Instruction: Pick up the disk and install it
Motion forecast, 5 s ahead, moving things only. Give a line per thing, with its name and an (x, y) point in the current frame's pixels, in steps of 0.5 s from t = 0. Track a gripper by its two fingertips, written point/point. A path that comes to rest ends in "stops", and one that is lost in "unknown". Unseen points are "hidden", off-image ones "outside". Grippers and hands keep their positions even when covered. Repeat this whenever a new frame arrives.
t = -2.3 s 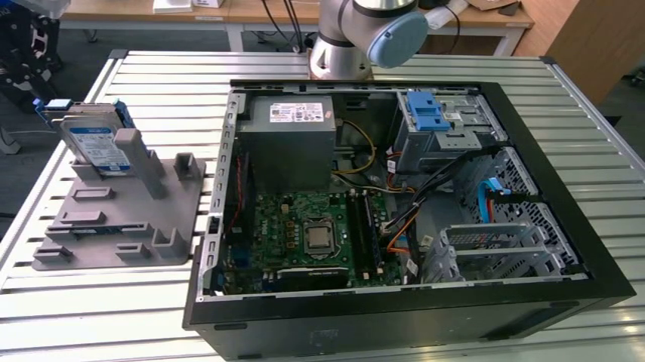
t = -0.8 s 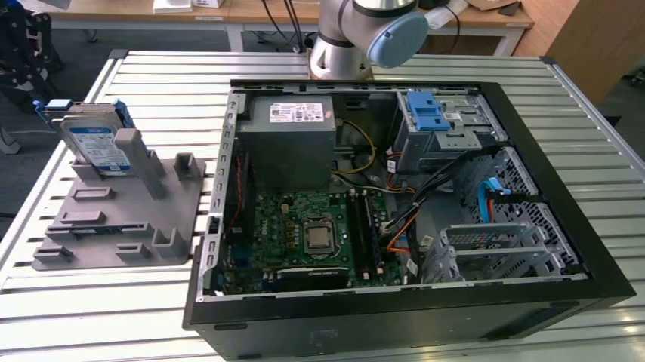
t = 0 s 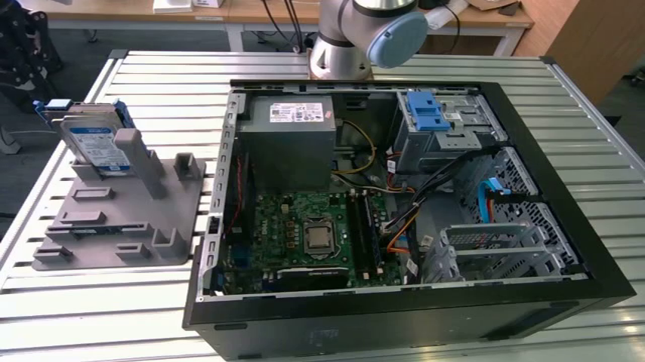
gripper: (48, 100)/(46, 103) (52, 96)/(47, 101) (56, 92)/(43, 106) (58, 94)/(45, 111) (61, 98)/(48, 115) (61, 99)/(49, 116) (62, 99)/(51, 116) (63, 101)/(52, 118) (65, 104)/(54, 121) (67, 108)/(56, 125) (68, 110)/(57, 127)

